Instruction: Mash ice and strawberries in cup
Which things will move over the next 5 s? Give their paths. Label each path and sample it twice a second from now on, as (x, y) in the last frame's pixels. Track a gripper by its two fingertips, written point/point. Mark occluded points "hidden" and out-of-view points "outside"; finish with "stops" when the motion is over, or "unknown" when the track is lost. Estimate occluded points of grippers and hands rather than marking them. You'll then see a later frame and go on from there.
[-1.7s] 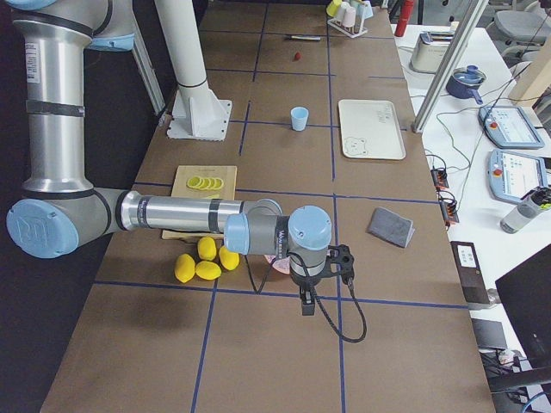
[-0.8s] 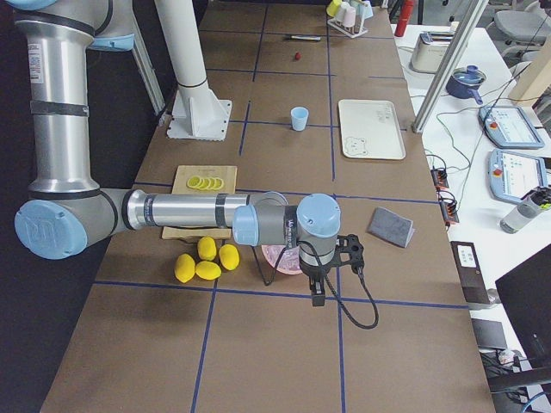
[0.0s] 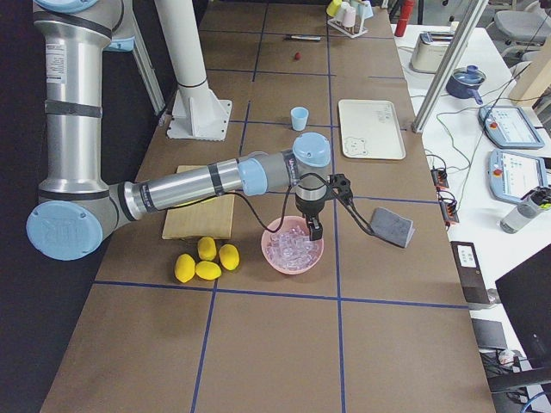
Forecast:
clear ice cube: (294, 256) (294, 256) (294, 256) (294, 256) (294, 256) (294, 256) (294, 256) (294, 256) (296, 250) (299, 235) (300, 211)
robot's right gripper: (306, 217)/(313, 240) (299, 225)/(308, 242) (292, 237)/(299, 252) (288, 241)/(295, 256) (287, 243)/(293, 257) (286, 246)/(292, 260) (285, 247)/(291, 261) (285, 248)/(291, 261) (287, 250)/(289, 255) (288, 241)/(291, 247) (310, 204)/(312, 209)

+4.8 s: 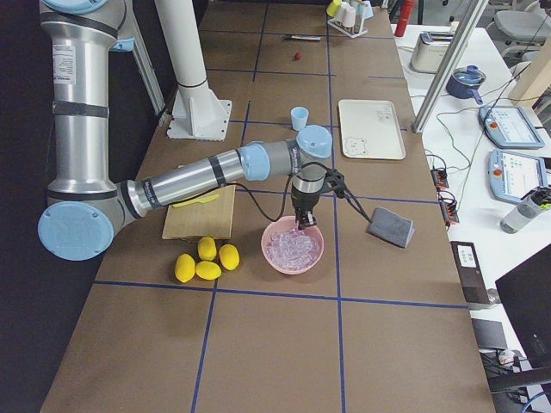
clear ice cube: (300, 227) (300, 189) (299, 152) (298, 114) hidden hidden hidden hidden hidden hidden hidden
robot's right gripper: (299, 223)/(301, 228) (319, 167)/(320, 172) (307, 123)/(308, 127) (298, 109)/(298, 112) (298, 105)/(298, 108) (298, 106)/(298, 109) (298, 103)/(298, 111) (299, 99)/(299, 112) (310, 92)/(309, 106) (314, 111)/(312, 126) (304, 149)/(308, 166)

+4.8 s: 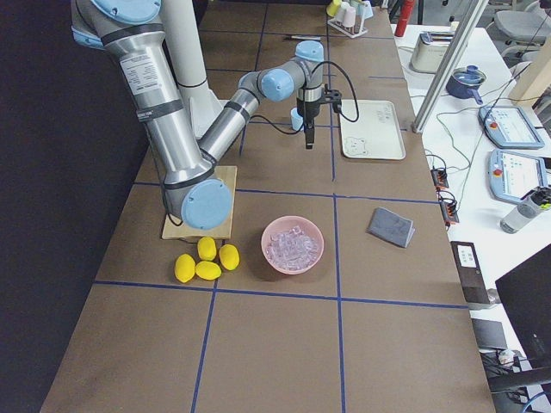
clear ice cube: (287, 246) (287, 246) (287, 246) (287, 246) (287, 246) (287, 246) (287, 246) (288, 236) (291, 218) (294, 199) (306, 144)
robot's right gripper: (308, 131)/(309, 147) (298, 176)/(303, 196) (289, 210)/(297, 231) (287, 224)/(294, 244) (282, 231)/(289, 249) (279, 232)/(285, 248) (279, 236)/(284, 249) (279, 239)/(282, 246) (275, 229)/(277, 235) (289, 197)/(291, 203) (304, 139)/(305, 144)

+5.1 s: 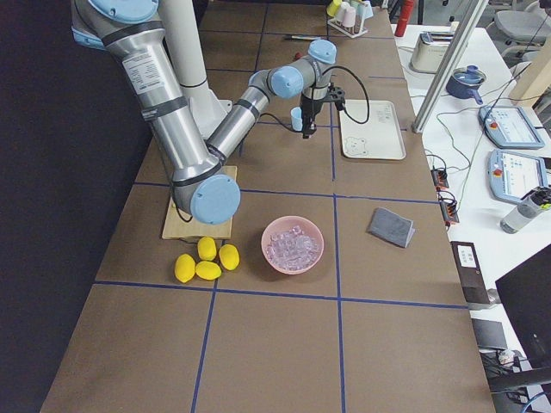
clear ice cube: (307, 136) (304, 125) (301, 114) (299, 108) (298, 110) hidden hidden hidden hidden hidden hidden
robot's right gripper: (304, 132)/(305, 137) (300, 107)/(300, 111) (299, 106)/(299, 109) (298, 105)/(298, 108) (297, 106)/(297, 109) (297, 105)/(297, 112) (297, 100)/(297, 111) (299, 94)/(299, 108) (299, 104)/(300, 120) (293, 137)/(298, 154) (293, 167)/(298, 187)

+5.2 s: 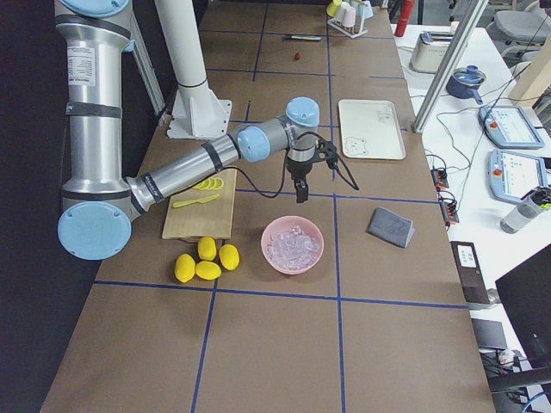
clear ice cube: (300, 253) (300, 253) (300, 253) (300, 253) (300, 253) (300, 253) (300, 253) (300, 248) (304, 222) (309, 185) (307, 156)
robot's right gripper: (295, 180)/(300, 201) (296, 205)/(301, 228) (298, 227)/(303, 250) (299, 235)/(303, 256) (296, 237)/(300, 256) (294, 238)/(298, 255) (294, 239)/(297, 254) (295, 242)/(297, 248) (295, 230)/(296, 236) (304, 189)/(306, 194) (304, 137)/(305, 142)

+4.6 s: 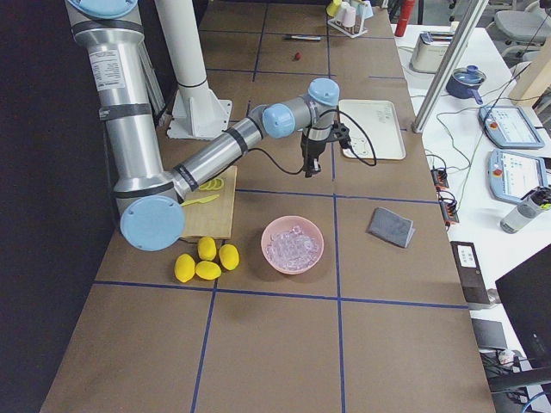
clear ice cube: (310, 175) (306, 149) (301, 123) (299, 109) hidden hidden hidden hidden hidden hidden hidden
robot's left gripper: outside outside outside outside outside outside outside/(314, 0) (312, 16)/(312, 22) (304, 34)/(305, 42) (299, 49)/(300, 56) (299, 53)/(299, 61)
robot's right gripper: (306, 172)/(308, 177) (303, 127)/(303, 131) (299, 107)/(299, 110) (298, 106)/(298, 110) (298, 105)/(298, 110) (298, 101)/(298, 111) (306, 93)/(305, 106) (322, 97)/(322, 112) (340, 127)/(344, 146) (339, 168)/(347, 190) (333, 188)/(341, 212)

